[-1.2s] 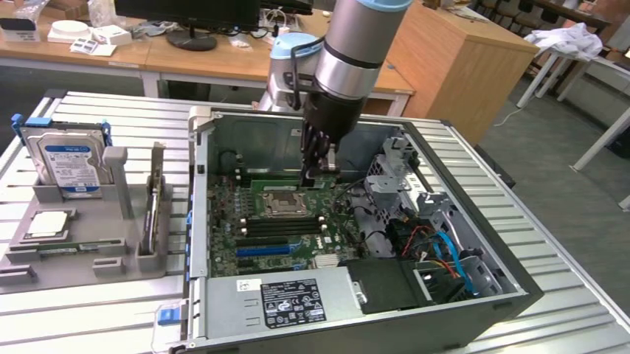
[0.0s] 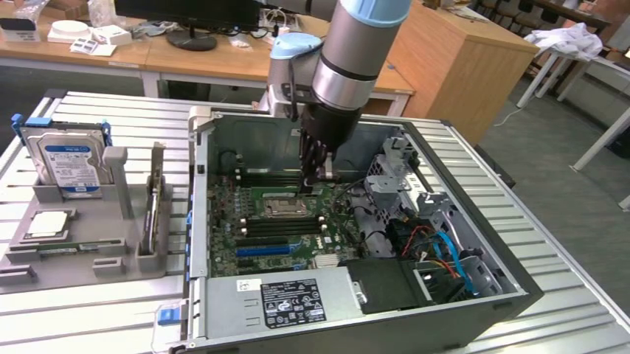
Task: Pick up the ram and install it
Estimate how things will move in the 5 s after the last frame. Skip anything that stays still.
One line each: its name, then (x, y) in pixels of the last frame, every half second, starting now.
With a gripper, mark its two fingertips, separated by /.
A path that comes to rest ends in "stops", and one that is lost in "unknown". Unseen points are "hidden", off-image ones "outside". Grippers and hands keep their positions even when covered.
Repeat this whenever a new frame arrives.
green RAM stick: (287, 194) (287, 196) (286, 198) (286, 201) (285, 203) (285, 203) (285, 204) (286, 205) stops
gripper: (303, 191)/(303, 191) (302, 193)/(303, 194) (302, 195)/(302, 196) (301, 197)/(301, 198) (301, 200)/(301, 200) (300, 201)/(300, 202) (300, 201)/(300, 202) (302, 201)/(302, 202) stops

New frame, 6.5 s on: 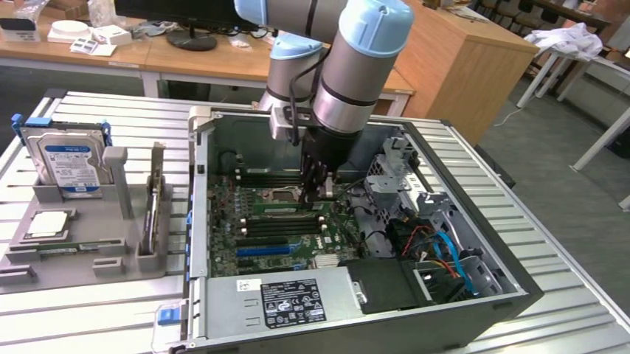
green RAM stick: (289, 209) (289, 212) (288, 214) (287, 216) (286, 218) stops
gripper: (304, 206)/(304, 207) (304, 208)/(304, 209) (303, 210)/(303, 211) (302, 213)/(302, 213) (302, 215)/(302, 215) stops

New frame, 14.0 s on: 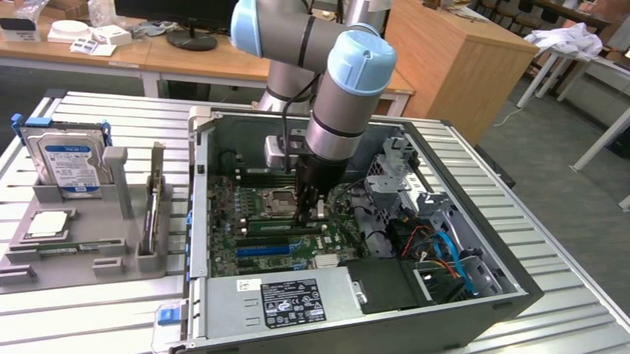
gripper: (298, 224)/(298, 225) (298, 224)/(298, 225) (297, 220)/(299, 229) (297, 219)/(299, 229) (298, 218)/(300, 228) (299, 214)/(301, 223) (301, 208)/(303, 218) (302, 203)/(304, 212) (303, 197)/(306, 207) (305, 192)/(308, 201) (307, 186)/(309, 196)

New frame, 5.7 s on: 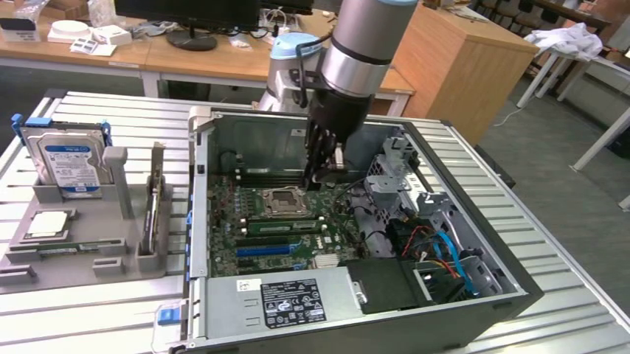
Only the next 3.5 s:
gripper: (308, 180)/(311, 190) (310, 176)/(312, 185) (311, 171)/(314, 181) (312, 167)/(315, 177) stops

